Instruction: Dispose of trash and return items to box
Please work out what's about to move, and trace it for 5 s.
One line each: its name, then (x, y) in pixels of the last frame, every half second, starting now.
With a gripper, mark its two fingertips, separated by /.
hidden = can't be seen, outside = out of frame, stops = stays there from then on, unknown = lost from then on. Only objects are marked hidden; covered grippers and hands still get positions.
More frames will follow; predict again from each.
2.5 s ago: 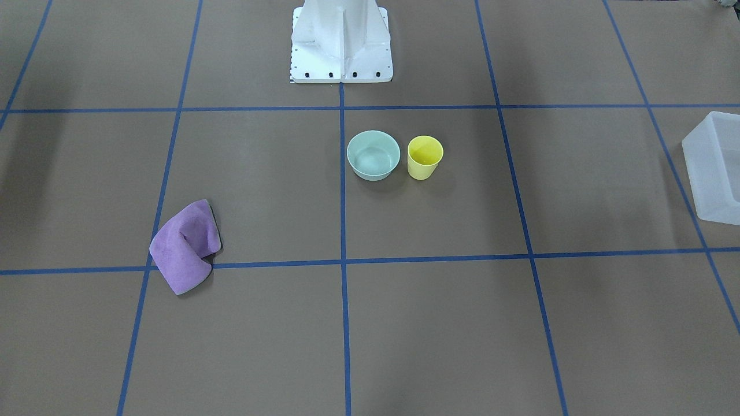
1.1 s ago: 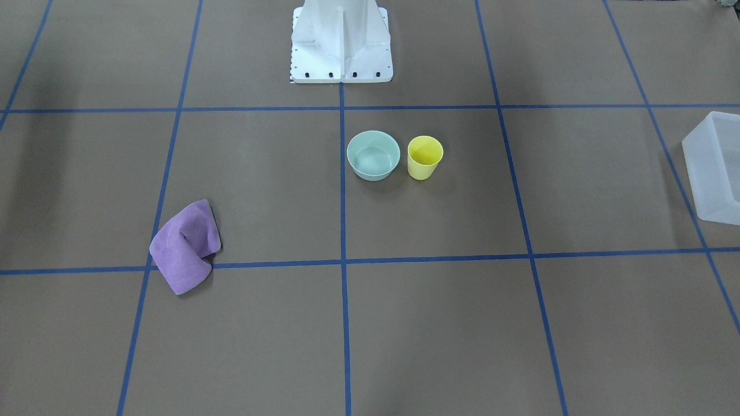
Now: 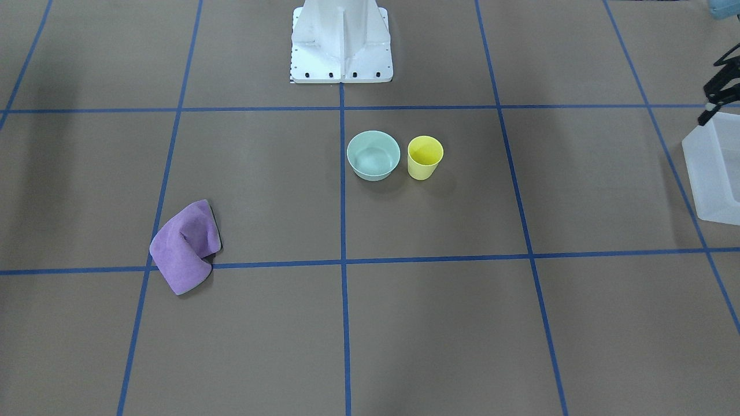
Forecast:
yellow cup: (424, 157) (424, 157) (424, 157) (424, 157) (424, 157) (437, 154) (477, 145) (517, 136) hidden hidden hidden
robot's left gripper: outside/(702, 127) (611, 145)/(569, 132) (502, 140)/(463, 136) (468, 150)/(431, 150) (451, 152)/(426, 151) (439, 152)/(433, 151) (453, 155)/(452, 155) (533, 135)/(531, 135) (660, 140)/(659, 140) outside outside
robot's right gripper: outside outside (35, 171)/outside (44, 173)/outside (44, 173)/outside (45, 173)/outside (46, 172)/outside (48, 172)/outside stops

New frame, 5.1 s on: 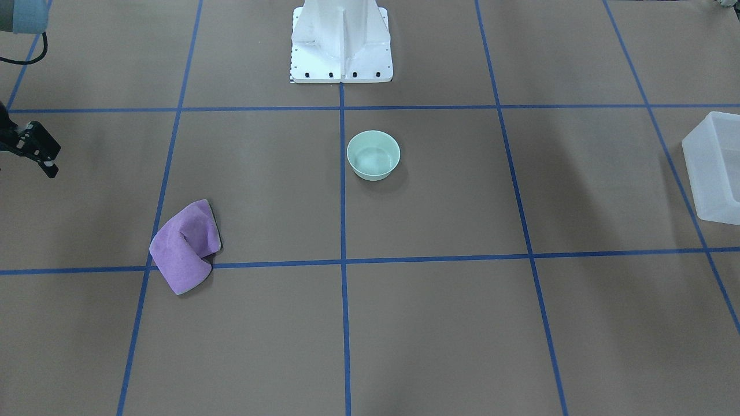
robot's left gripper: outside outside outside outside outside outside (720, 137)/(674, 133) (553, 136)/(512, 135) (462, 141)/(423, 140) (433, 145)/(396, 144) (418, 159)/(387, 157)

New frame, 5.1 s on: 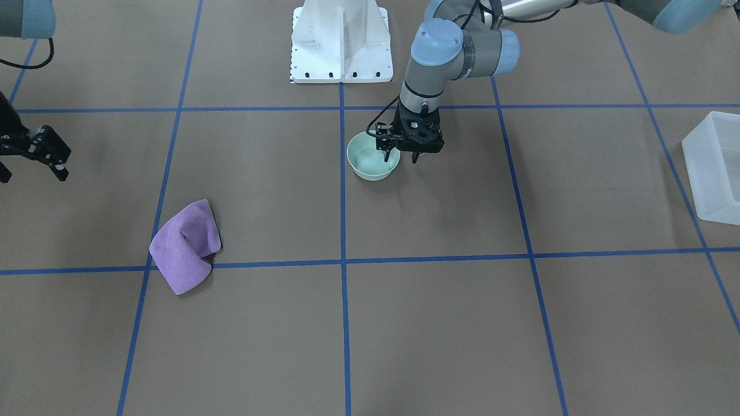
pale green bowl: (373, 155) (369, 154) (454, 147) (549, 141) (644, 134) (721, 144) (737, 151) (737, 156) (738, 161) (738, 166) (738, 171)
robot's left gripper: (415, 160)/(387, 158) (396, 157)/(394, 157) (421, 145)/(420, 144) (520, 139)/(519, 139) (665, 143)/(664, 143) outside outside outside outside outside outside

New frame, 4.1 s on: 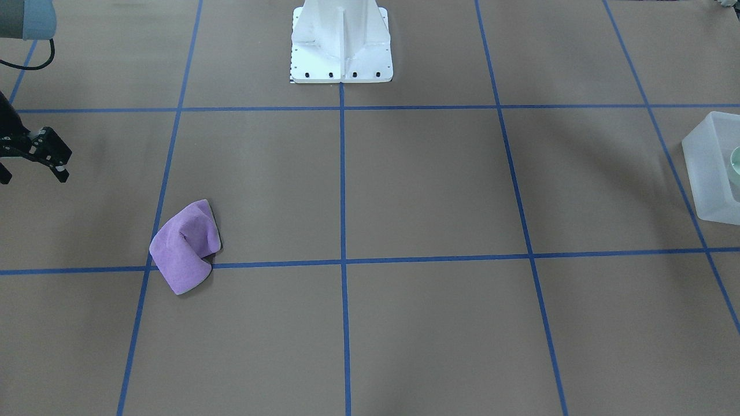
purple cloth: (185, 245) (185, 245) (185, 245) (185, 245) (185, 245) (185, 245) (187, 244) (198, 240) (205, 237) hidden hidden
robot's right gripper: (64, 180)/(10, 181) (63, 180)/(10, 181) (64, 180)/(11, 181) (65, 181)/(11, 182) (93, 190)/(42, 190) (182, 224)/(134, 223) (201, 240)/(158, 237) (181, 241)/(175, 241) (177, 214)/(175, 214) (97, 186)/(95, 186) outside

